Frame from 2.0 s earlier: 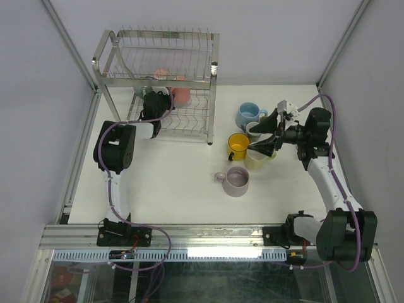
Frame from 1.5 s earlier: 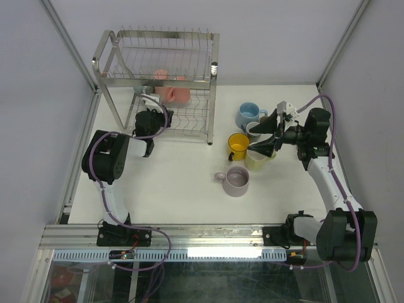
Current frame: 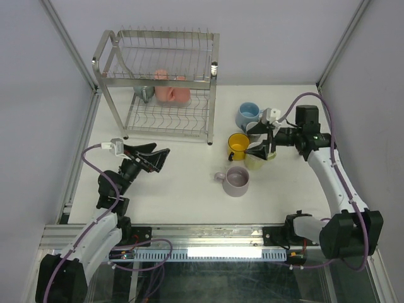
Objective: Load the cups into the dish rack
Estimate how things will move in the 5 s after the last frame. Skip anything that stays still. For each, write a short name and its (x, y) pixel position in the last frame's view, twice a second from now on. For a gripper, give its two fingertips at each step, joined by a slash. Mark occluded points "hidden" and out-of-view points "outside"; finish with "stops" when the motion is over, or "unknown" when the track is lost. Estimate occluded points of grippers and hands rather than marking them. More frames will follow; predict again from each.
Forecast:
lilac mug: (235, 181) (235, 181) (235, 181) (235, 181) (236, 182) (237, 186) (233, 166) (234, 136) (232, 140) (230, 147) (229, 152)
robot's left gripper: (155, 143)/(168, 148) (159, 146)/(170, 151) (159, 147)/(170, 151) (160, 146)/(170, 150) (163, 149)/(171, 152) (170, 153)/(174, 154) (179, 158)/(180, 158) (191, 157)/(188, 155) (202, 161)/(197, 158) (210, 165)/(206, 160) (219, 173)/(217, 168)
robot's right gripper: (244, 151)/(246, 133) (237, 172)/(238, 155) (240, 174)/(244, 159) (240, 175)/(244, 164) (241, 171)/(242, 169) (240, 173)/(241, 172) (238, 152)/(238, 151) (240, 120)/(240, 120) (243, 108)/(243, 107) (241, 134)/(241, 133) (234, 144)/(234, 143)

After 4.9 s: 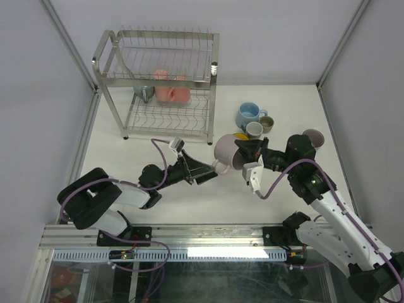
lilac mug: (229, 152) (230, 154) (230, 154) (229, 152) (223, 151) (211, 148) (204, 150) (199, 152) (193, 152) (186, 145) (183, 129)
robot's left gripper: (218, 173)/(215, 168) (229, 174)/(227, 169) (231, 172)/(230, 169) (231, 168)/(230, 167) (225, 168)/(224, 167) (213, 163)/(212, 162) (206, 165)/(206, 164) (201, 169)/(201, 168) (196, 167)/(196, 167) (187, 160)/(188, 161) (183, 147)/(184, 147)
robot's right gripper: (234, 143)/(234, 142) (233, 148)/(233, 147) (234, 147)/(234, 146) (235, 145)/(235, 145) (234, 153)/(236, 141) (236, 161)/(238, 144) (238, 163)/(239, 138) (238, 151)/(241, 127) (240, 172)/(243, 152) (234, 177)/(235, 157) (236, 178)/(236, 157)

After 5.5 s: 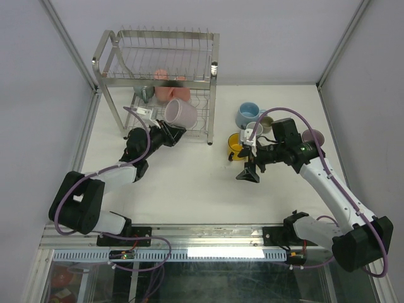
lilac mug: (181, 114) (186, 107) (191, 103) (194, 99) (197, 96) (199, 94) stops
robot's left gripper: (183, 128)/(185, 129) (188, 121)/(190, 121) (191, 116)/(193, 116) (194, 112)/(196, 112) (196, 109)/(199, 109) (198, 106)/(200, 106) (197, 105)/(200, 105) (197, 106)/(199, 106) (197, 106)/(199, 106) (196, 106)/(199, 107) (195, 102)/(200, 103)

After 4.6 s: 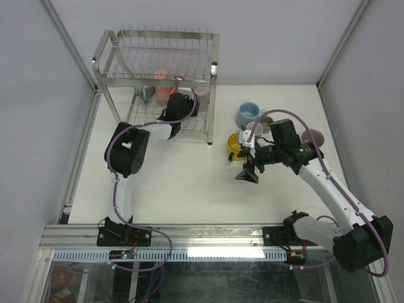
robot's left gripper: (196, 103)/(200, 104) (194, 103)/(200, 104) (187, 111)/(194, 112) (182, 114)/(186, 114) (191, 112)/(192, 112) (199, 107)/(199, 107) (194, 102)/(195, 102) (191, 100)/(192, 100) (187, 97)/(187, 97) (185, 96)/(186, 96) (182, 106)/(184, 106)

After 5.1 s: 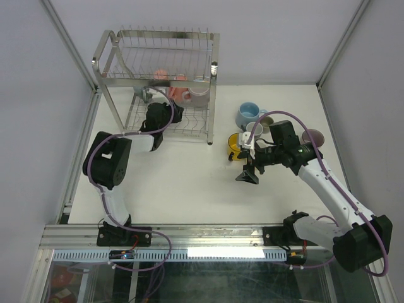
robot's left gripper: (181, 109)/(183, 109) (171, 124)/(176, 124) (150, 127)/(167, 129) (152, 126)/(168, 132) (158, 133)/(172, 140) (165, 140)/(175, 145) (173, 140)/(181, 145) stops
robot's right gripper: (236, 179)/(237, 158) (237, 178)/(238, 158) (237, 178)/(238, 157) (240, 175)/(242, 155) (244, 174)/(245, 152) (247, 168)/(250, 146) (254, 157)/(261, 137) (258, 156)/(255, 133) (255, 148)/(250, 134) (254, 149)/(251, 139) (254, 151)/(252, 145)

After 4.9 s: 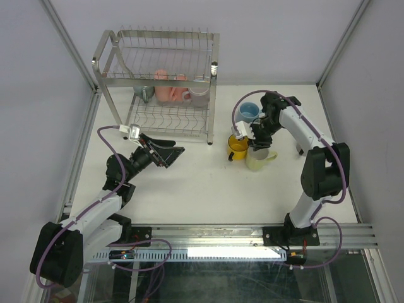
pale yellow-green mug: (258, 157) (261, 163) (262, 166) (255, 170) (241, 165) (239, 124) (239, 120) (238, 122) (238, 123) stops
robot's left gripper: (175, 141)/(183, 147) (175, 141)/(183, 147) (175, 141)/(183, 147) (176, 141)/(183, 147) (183, 142)/(184, 148) (195, 147)/(194, 155) (215, 140)/(214, 150) (239, 142)/(240, 148) (249, 137)/(250, 140) (252, 134)/(252, 135) (246, 140)/(246, 140)
robot's right gripper: (254, 150)/(252, 144) (256, 156)/(254, 151) (255, 159)/(254, 156) (252, 161)/(252, 160) (242, 155)/(242, 154) (248, 110)/(248, 110) (246, 109)/(246, 108) (246, 111)/(246, 111) (246, 112)/(246, 112) (246, 112)/(246, 111) (246, 118)/(247, 108)

